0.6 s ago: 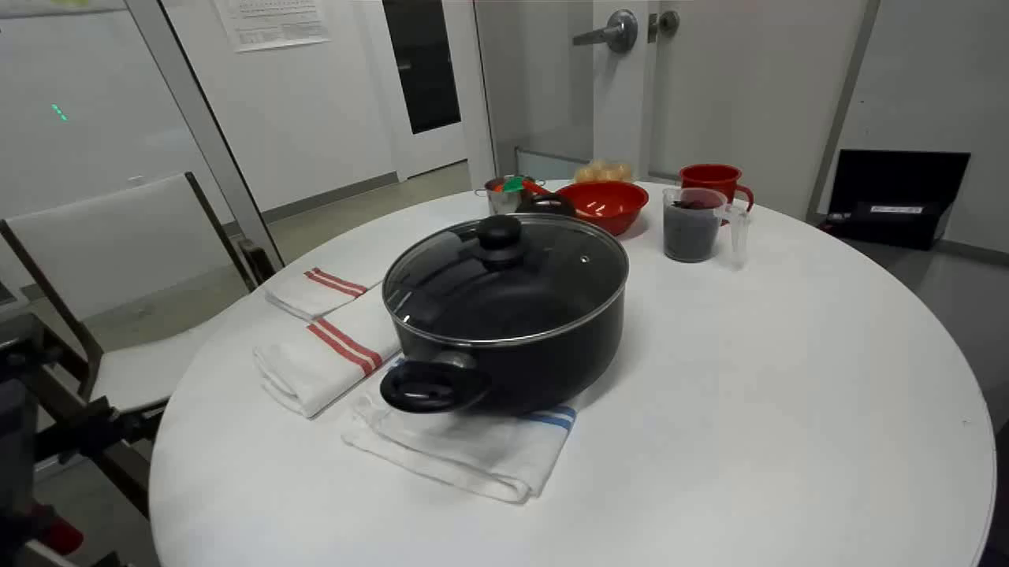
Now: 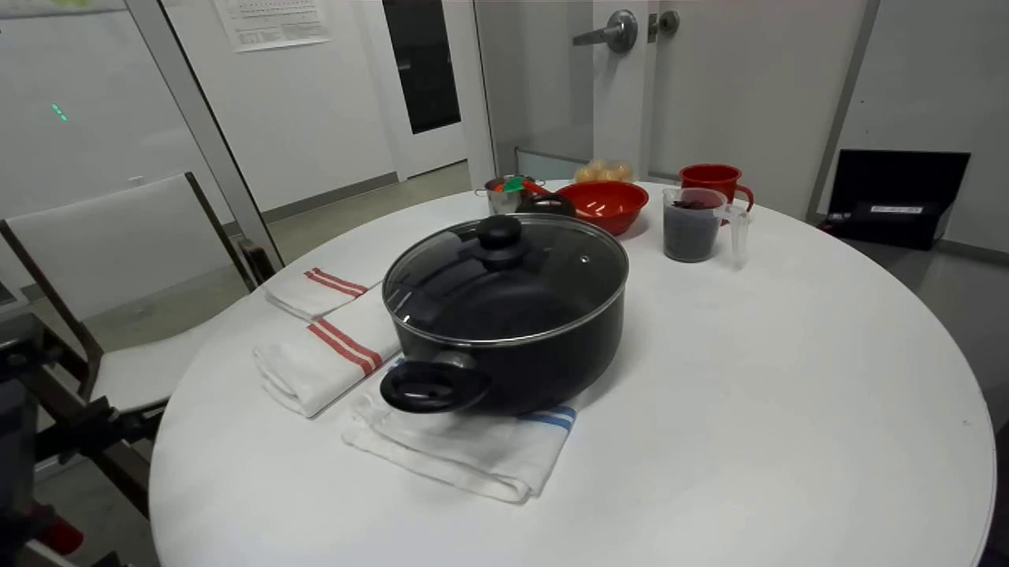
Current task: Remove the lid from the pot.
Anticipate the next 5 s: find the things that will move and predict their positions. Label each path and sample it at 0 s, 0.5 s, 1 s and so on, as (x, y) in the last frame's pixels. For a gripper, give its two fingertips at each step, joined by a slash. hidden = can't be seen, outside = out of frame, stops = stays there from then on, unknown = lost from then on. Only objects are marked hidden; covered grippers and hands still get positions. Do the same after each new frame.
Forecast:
glass lid with black knob: (504, 274) (504, 274) (504, 274) (504, 274) (504, 274) (504, 274) (504, 274) (504, 274) (505, 274) (505, 270) (496, 253)
gripper: outside outside outside/(208, 13) (326, 95)/(300, 93) (412, 170)/(376, 155) (469, 212)/(429, 191) (499, 235)/(457, 211) (512, 245)/(469, 220) (506, 249)/(482, 234) (505, 248)/(483, 234) (499, 227)/(477, 215)

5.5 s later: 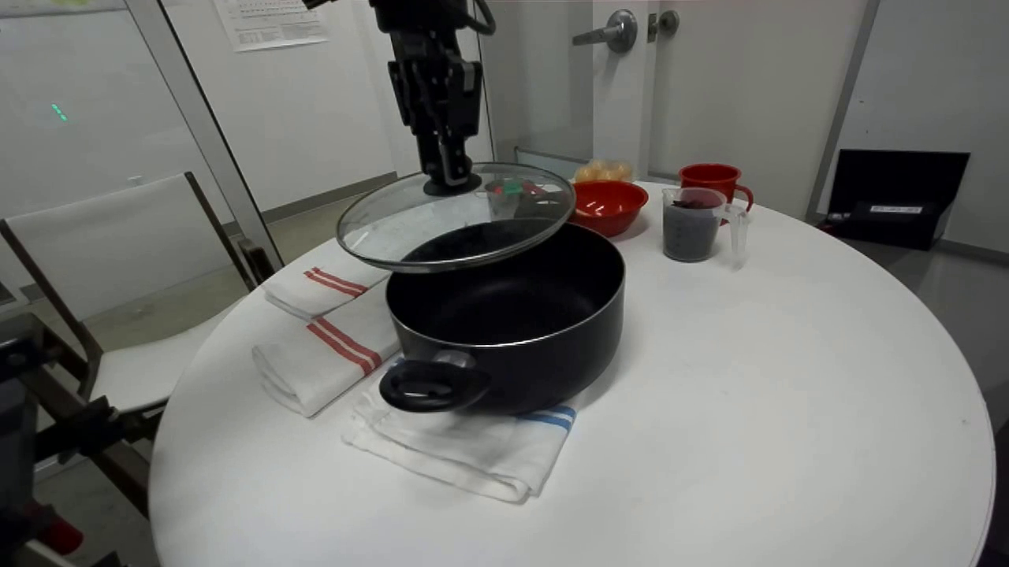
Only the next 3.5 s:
glass lid with black knob: (456, 213) (385, 195) (351, 200) (353, 229) (368, 255) (377, 261) (382, 267) (385, 273)
gripper: (456, 183)/(435, 175) (390, 167)/(368, 162) (356, 172)/(333, 169) (362, 208)/(339, 205) (377, 239)/(355, 235) (388, 244)/(364, 240) (389, 252)/(365, 249) (393, 254)/(364, 251)

